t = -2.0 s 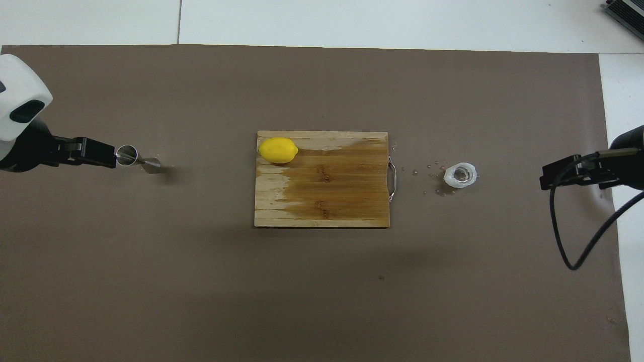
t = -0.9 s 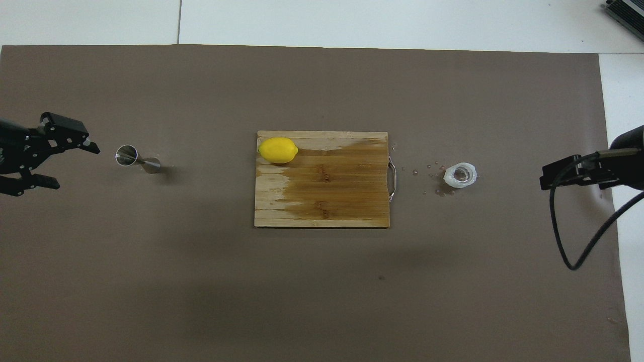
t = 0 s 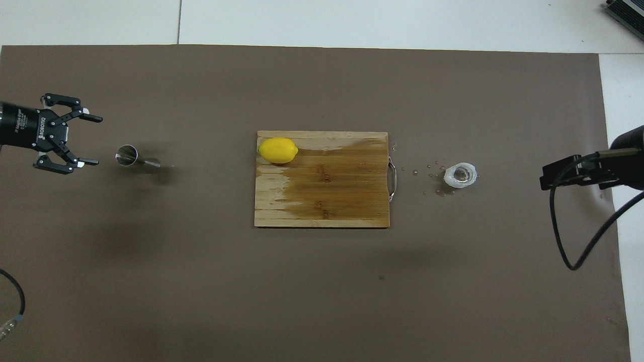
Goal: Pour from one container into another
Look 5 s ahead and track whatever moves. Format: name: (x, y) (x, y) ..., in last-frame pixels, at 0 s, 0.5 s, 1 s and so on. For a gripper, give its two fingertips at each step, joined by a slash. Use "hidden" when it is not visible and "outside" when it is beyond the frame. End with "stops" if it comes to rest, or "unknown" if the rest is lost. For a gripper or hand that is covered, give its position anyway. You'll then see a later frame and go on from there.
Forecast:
steel jigger: (137, 160) (137, 160) (137, 160) (137, 158) (136, 151) (181, 140) (261, 139) (316, 146) (320, 156) (326, 173) (329, 183)
robot's left gripper: (98, 121)/(95, 160) (110, 125)/(114, 160) (131, 141)/(135, 174) (140, 145)/(144, 173) (139, 150)/(141, 160) (179, 136)/(180, 146) (265, 133)/(266, 144) (327, 143)/(330, 154) (315, 152)/(320, 161) (325, 171)/(331, 179) (324, 172)/(336, 187)

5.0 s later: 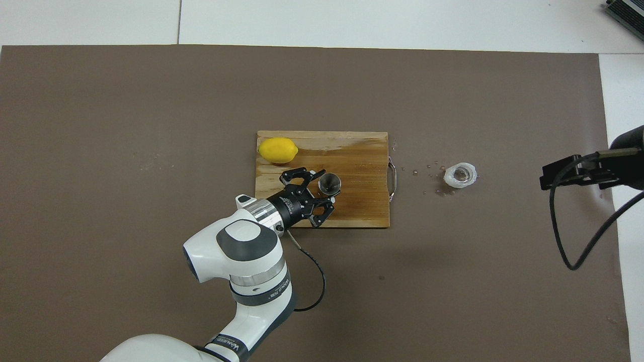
small clear glass cup: (460, 176) (460, 176) (460, 176) (460, 176) (460, 176) (460, 176) (460, 176) (460, 176) (460, 176) (459, 174) (431, 164)
robot's left gripper: (323, 171)/(336, 189) (311, 156)/(329, 190) (314, 153)/(325, 189) (332, 164)/(341, 202) (336, 159)/(335, 197) (320, 140)/(306, 175) (255, 140)/(221, 160) (156, 153)/(112, 158) (83, 162)/(29, 161) (65, 157)/(7, 154) (68, 162)/(12, 157)
robot's right gripper: (601, 183)/(546, 183) (601, 183)/(546, 183) (601, 183)/(546, 183) (598, 188)/(544, 194) (586, 172)/(551, 203) (564, 165)/(550, 208) (511, 152)/(509, 190) (470, 156)/(471, 191) (456, 154)/(458, 189) (446, 164)/(448, 182) (427, 158)/(427, 168)

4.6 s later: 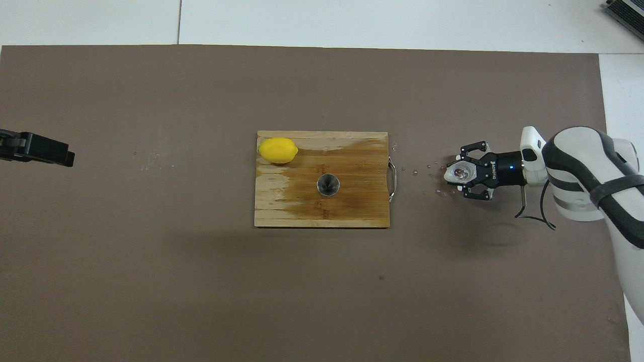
small clear glass cup: (460, 173) (423, 162) (386, 150) (353, 164) (339, 175) (338, 176) (338, 177) (338, 178) (372, 173) (433, 163) (451, 176)
robot's left gripper: (66, 158)/(9, 153) (68, 165)/(11, 160) (33, 173)/outside stops
robot's right gripper: (446, 165)/(447, 181) (418, 155)/(417, 165) (369, 149)/(367, 159) (345, 164)/(344, 173) (338, 173)/(337, 182) (338, 173)/(337, 183) (338, 174)/(338, 184) (336, 171)/(336, 180) (342, 169)/(341, 179) (415, 159)/(414, 168) (434, 170)/(434, 178)

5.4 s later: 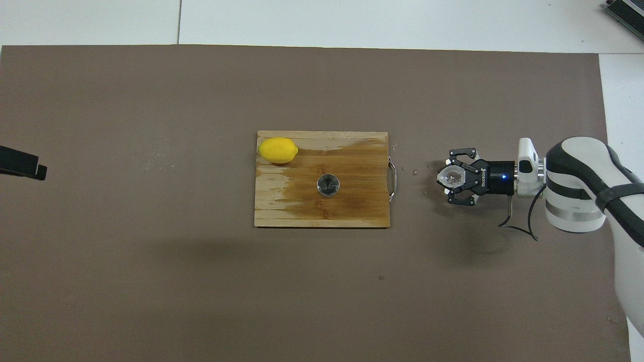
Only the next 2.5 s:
robot's right gripper: (433, 171)/(432, 180) (451, 162)/(451, 196) (494, 177)/(497, 211) (533, 175)/(529, 210) (520, 190)/(495, 210) (509, 205)/(469, 209)

